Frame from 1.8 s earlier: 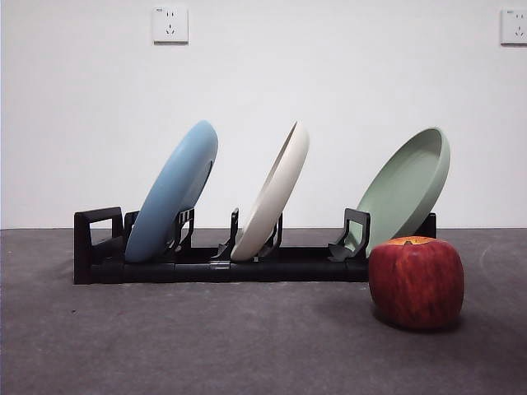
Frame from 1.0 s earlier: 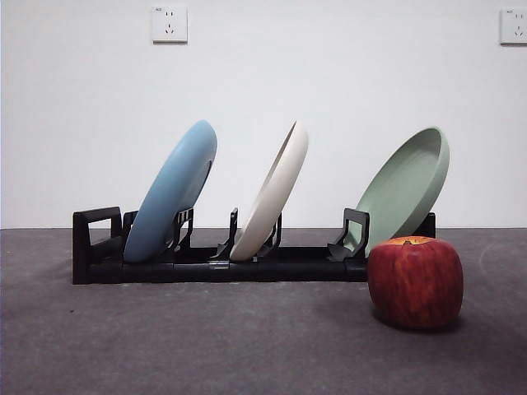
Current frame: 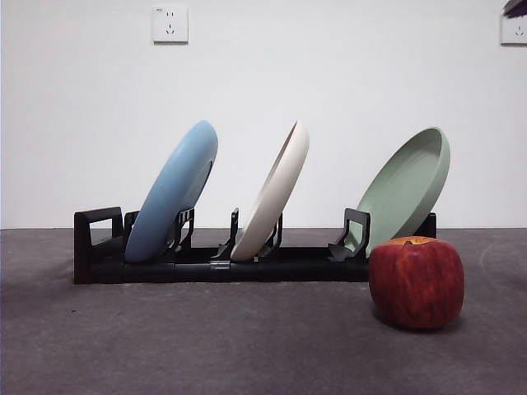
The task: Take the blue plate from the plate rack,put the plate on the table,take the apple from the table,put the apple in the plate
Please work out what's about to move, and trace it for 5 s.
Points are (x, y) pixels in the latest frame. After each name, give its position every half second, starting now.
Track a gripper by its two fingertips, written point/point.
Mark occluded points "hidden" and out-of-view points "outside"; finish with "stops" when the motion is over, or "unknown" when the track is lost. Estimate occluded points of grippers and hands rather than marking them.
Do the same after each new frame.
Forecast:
blue plate: (171, 192) (171, 192) (171, 192) (171, 192) (171, 192) (182, 97) (167, 21) (187, 169) (218, 275) (231, 319) (231, 319)
left gripper: outside (32, 40)/(54, 11) (86, 63)/(123, 24) (163, 104)/(202, 83) (183, 146)/(213, 136) (196, 48)/(217, 48) outside (236, 139)/(251, 151) (275, 264)/(288, 271) (240, 134)/(280, 135) outside
right gripper: (502, 12)/(509, 17) (463, 29)/(497, 58) (464, 25)/(506, 60) (471, 40)/(514, 74) (474, 45)/(517, 80) (475, 46)/(518, 81) (475, 46)/(518, 81) (476, 47)/(519, 81) (475, 46)/(518, 81) (440, 45)/(503, 93) (398, 154)/(474, 179)

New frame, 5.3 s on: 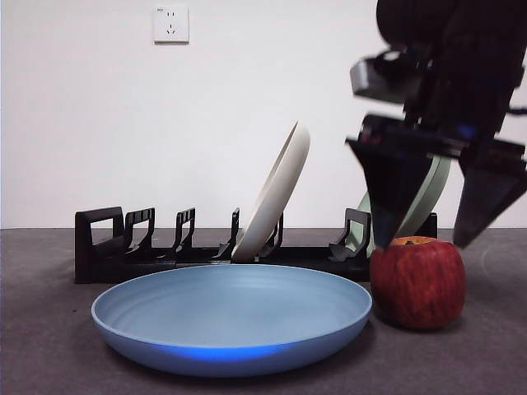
red apple: (416, 282) (420, 266) (290, 146) (244, 241) (244, 277) stops
right gripper: (381, 249)/(459, 247) (376, 283)/(444, 267) (246, 153)/(312, 157) (198, 256)/(270, 246) (215, 203)/(294, 207) (231, 76)/(316, 106) outside (464, 66)/(469, 75) (465, 69)/(471, 79) stops

